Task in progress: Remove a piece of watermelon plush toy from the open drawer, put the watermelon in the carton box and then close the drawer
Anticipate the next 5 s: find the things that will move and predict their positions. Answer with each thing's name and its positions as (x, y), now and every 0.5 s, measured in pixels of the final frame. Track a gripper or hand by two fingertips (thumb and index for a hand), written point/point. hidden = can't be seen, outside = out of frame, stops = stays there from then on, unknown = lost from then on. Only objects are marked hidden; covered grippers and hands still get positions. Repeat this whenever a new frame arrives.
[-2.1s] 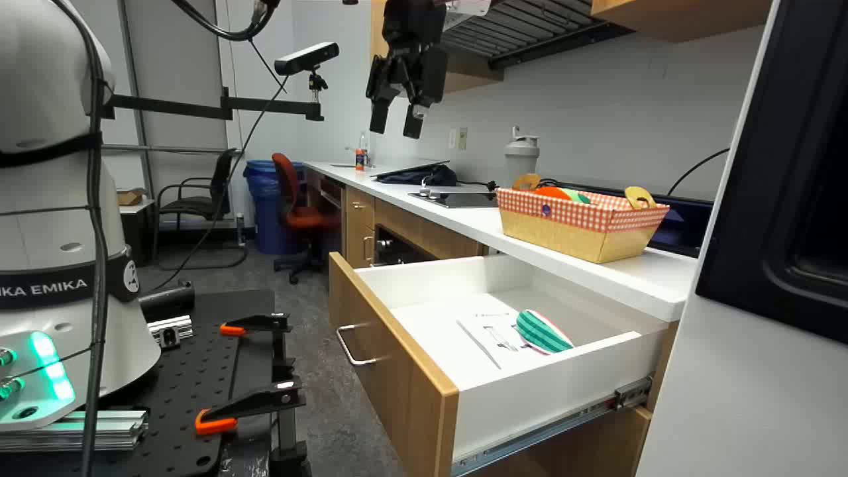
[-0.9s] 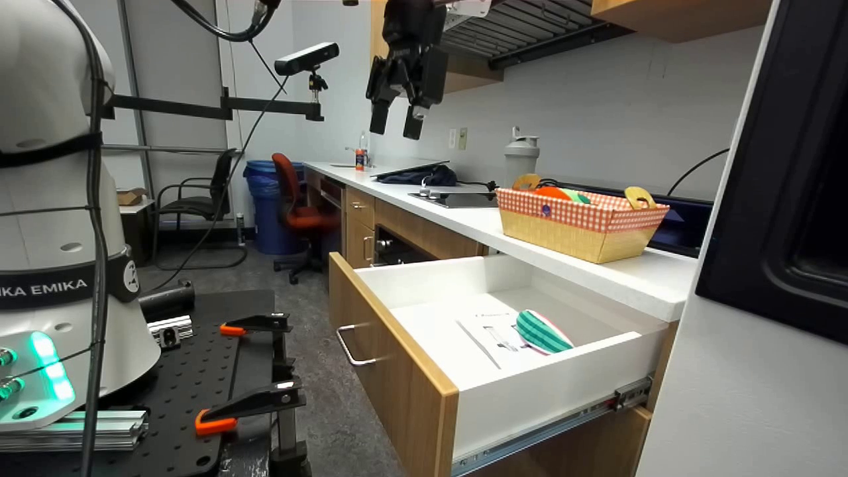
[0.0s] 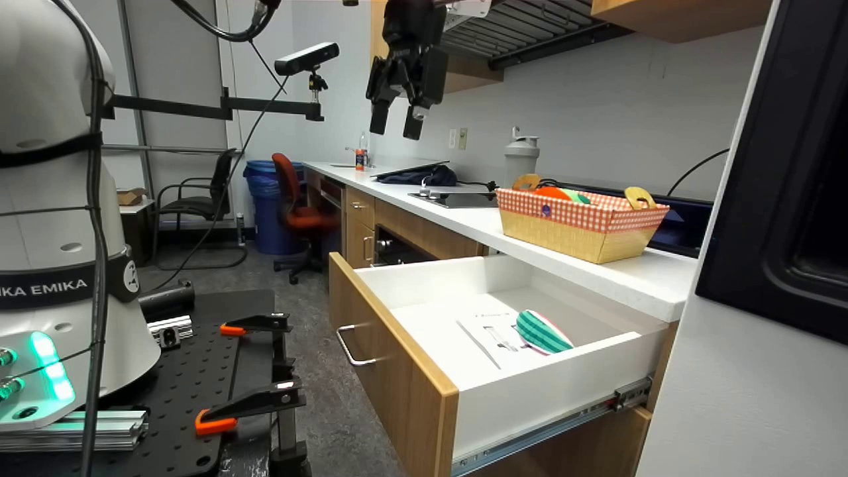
gripper: (411, 139)/(379, 134) (410, 147)/(378, 142) (426, 176)/(393, 168) (448, 210)/(414, 200) (489, 234)/(452, 224) (518, 263)/(479, 250) (535, 281)/(499, 269) (532, 296)/(519, 290) (542, 312)/(541, 312) (566, 316)/(565, 316) (556, 321)/(556, 321)

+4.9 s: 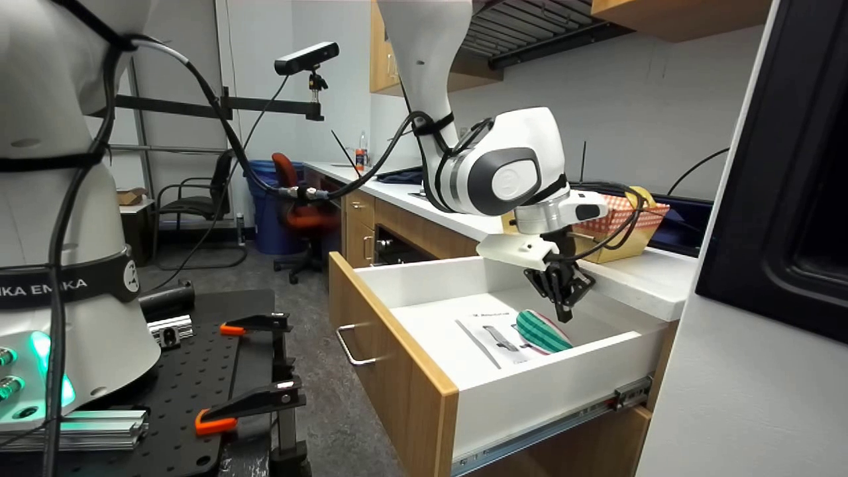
watermelon slice plush toy: (543, 333) (536, 333) (522, 336) (513, 339) stops
white printed paper booklet: (504, 339) (499, 339) (487, 340) (478, 341) stops
gripper: (564, 319)/(564, 319) (545, 325)/(545, 325) (536, 332)/(536, 332) (515, 330)/(514, 330) (496, 326)/(496, 325) (485, 308)/(485, 308) (479, 275)/(479, 275) (483, 272)/(483, 272) (499, 278)/(491, 275) (518, 289)/(491, 278) (511, 305)/(473, 290)

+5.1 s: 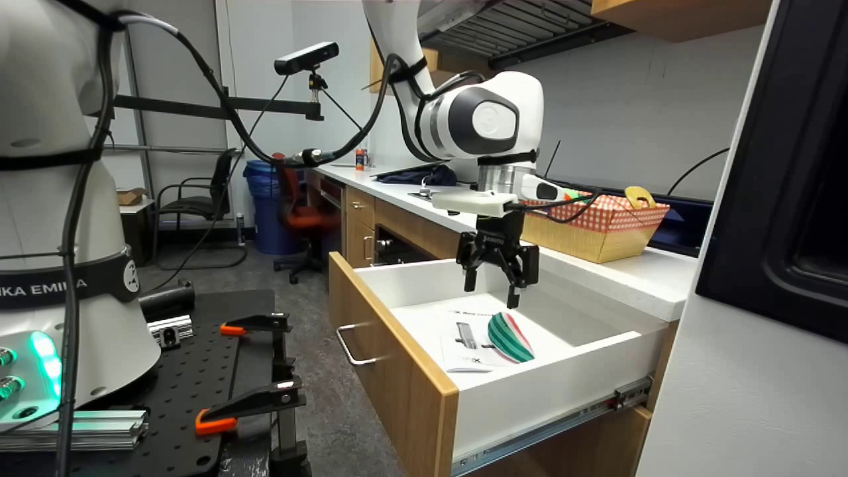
watermelon slice plush toy: (510, 337) (510, 337) (510, 337) (510, 337) (510, 337) (508, 338) (509, 339) (510, 326) (508, 288) (501, 242) (508, 204)
gripper: (510, 307)/(471, 292) (524, 308)/(478, 296) (523, 311)/(477, 299) (521, 320)/(475, 307) (521, 332)/(477, 318) (516, 339)/(487, 330) (509, 336)/(501, 334) (510, 324)/(503, 321) (508, 288)/(501, 287) (498, 239)/(491, 239) (504, 194)/(497, 194)

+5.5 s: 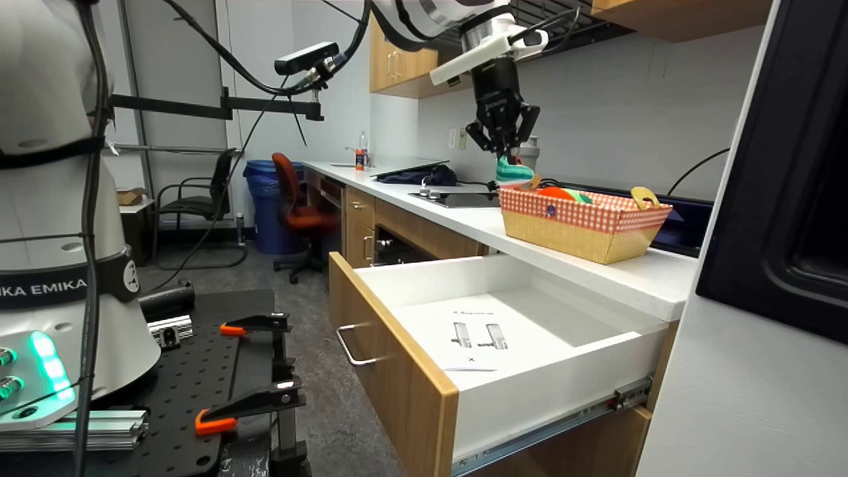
watermelon slice plush toy: (514, 170) (535, 162) (555, 167) (570, 176) (581, 185) (586, 193) (589, 202) stops
human hand: outside (111, 90)/(123, 99) (115, 102)/(132, 110) (120, 111)/(141, 119) (125, 116)/(147, 125) (123, 112)/(148, 115) (113, 106)/(136, 110) outside outside outside outside
gripper: (513, 170)/(507, 172) (533, 159)/(526, 162) (555, 163)/(549, 166) (568, 174)/(562, 178) (580, 182)/(573, 185) (590, 181)/(568, 191) (595, 170)/(554, 190) (589, 161)/(548, 182) (562, 154)/(523, 174) (534, 166)/(496, 183) (501, 194)/(467, 204)

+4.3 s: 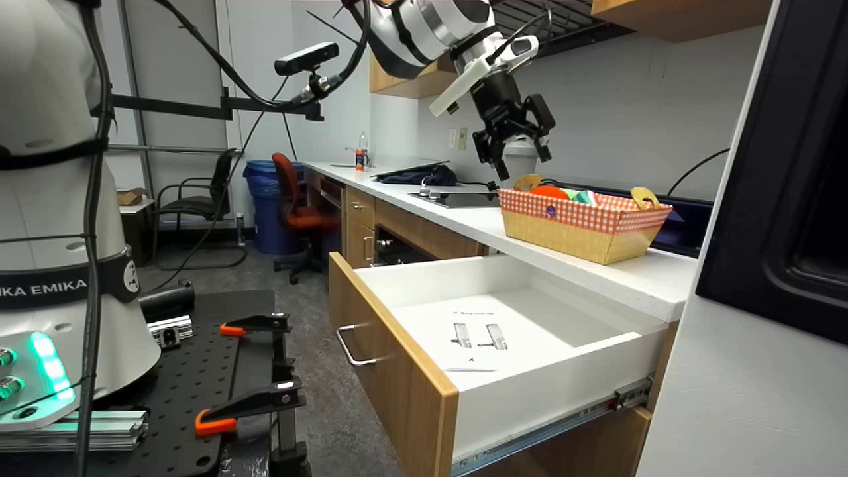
gripper: (546, 160)/(508, 178) (518, 179)/(482, 193) (482, 209)/(450, 216) (457, 228)/(433, 231) (428, 248)/(422, 248) (402, 262)/(402, 262) (392, 266)/(392, 265) (389, 266)/(389, 266) (375, 270)/(375, 269) (356, 275)/(356, 275) (346, 288)/(346, 288)

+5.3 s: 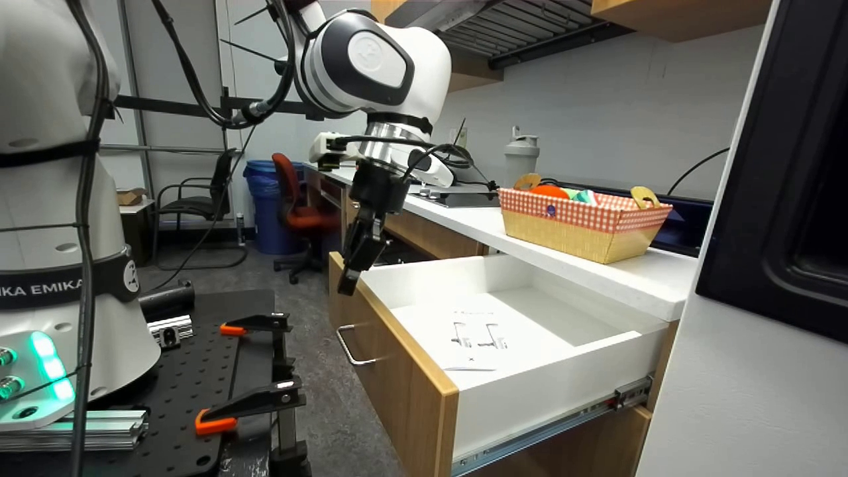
white drawer with wooden front: (482, 354) (483, 354) (498, 350) (512, 346) stops
white printed paper booklet: (476, 339) (477, 339) (493, 335) (507, 331) stops
gripper: (346, 294)/(346, 294) (355, 305)/(354, 305) (382, 301)/(382, 301) (405, 294)/(405, 294) (431, 285)/(431, 285) (440, 287)/(440, 287) (440, 278)/(440, 278) (420, 273)/(419, 273) (396, 286)/(396, 286) (390, 302)/(390, 302) (410, 307)/(410, 307)

